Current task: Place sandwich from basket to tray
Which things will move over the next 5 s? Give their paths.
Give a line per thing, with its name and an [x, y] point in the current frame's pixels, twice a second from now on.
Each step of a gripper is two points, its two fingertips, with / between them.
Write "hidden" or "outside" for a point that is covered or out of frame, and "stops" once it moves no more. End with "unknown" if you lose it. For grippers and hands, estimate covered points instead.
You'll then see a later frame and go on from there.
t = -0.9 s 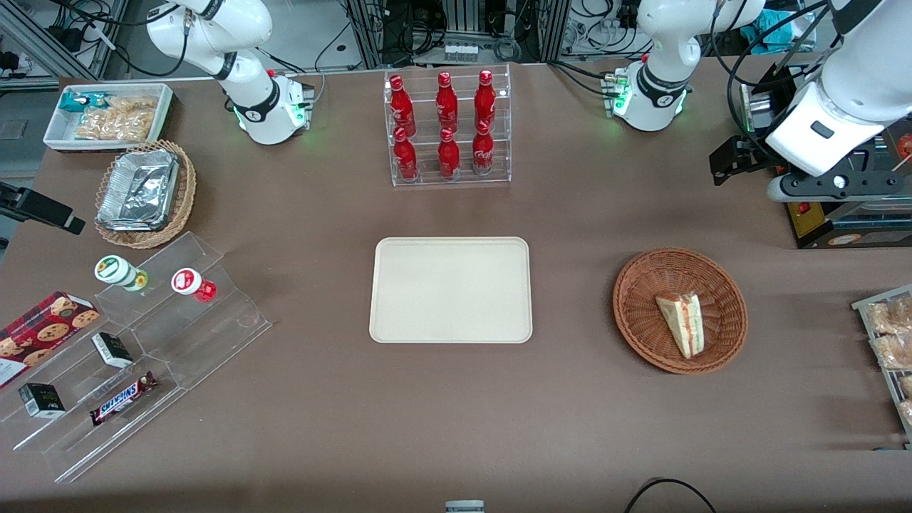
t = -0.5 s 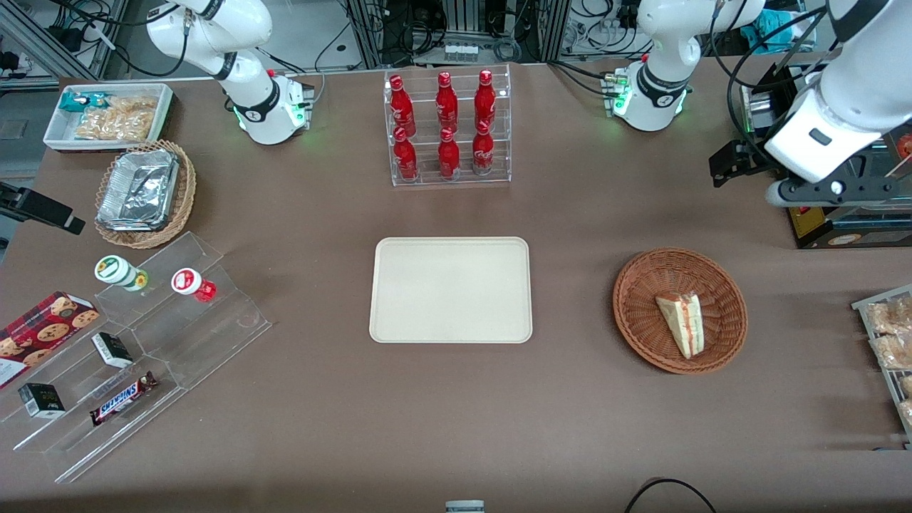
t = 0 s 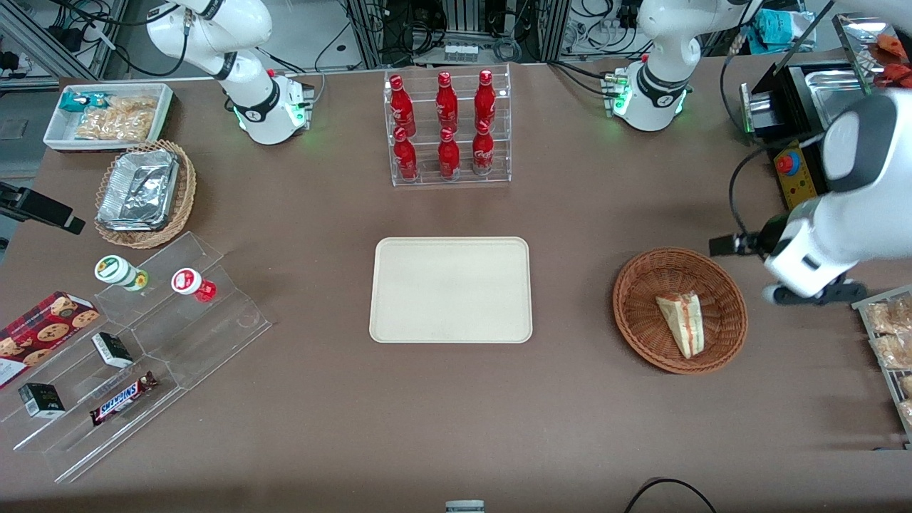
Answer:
wrapped triangular sandwich: [681, 323] [681, 323] [681, 323] [681, 324] [682, 325] [682, 325] [678, 322] [605, 300] [496, 272] [450, 283] [436, 289]
gripper: [713, 251]/[763, 248] [686, 298]/[727, 288] [679, 306]/[715, 293] [668, 311]/[704, 296] [668, 311]/[701, 297] [671, 314]/[686, 307] [678, 311]/[684, 309] [589, 272]/[595, 271] [492, 244]/[498, 243] [444, 259]/[450, 258] [423, 275]/[453, 274]

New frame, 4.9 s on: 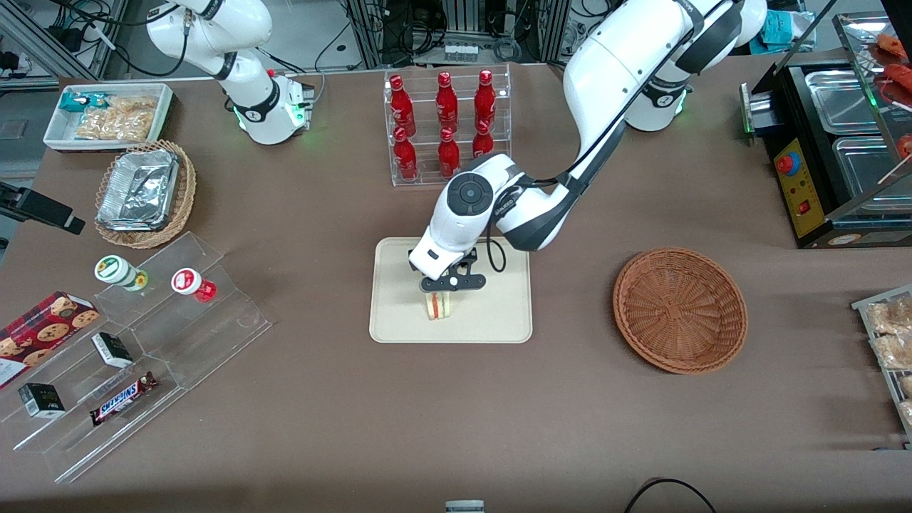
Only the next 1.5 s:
gripper: [425, 272]/[448, 271] [513, 271]/[559, 267] [703, 216]/[762, 215] [736, 178]/[798, 175]

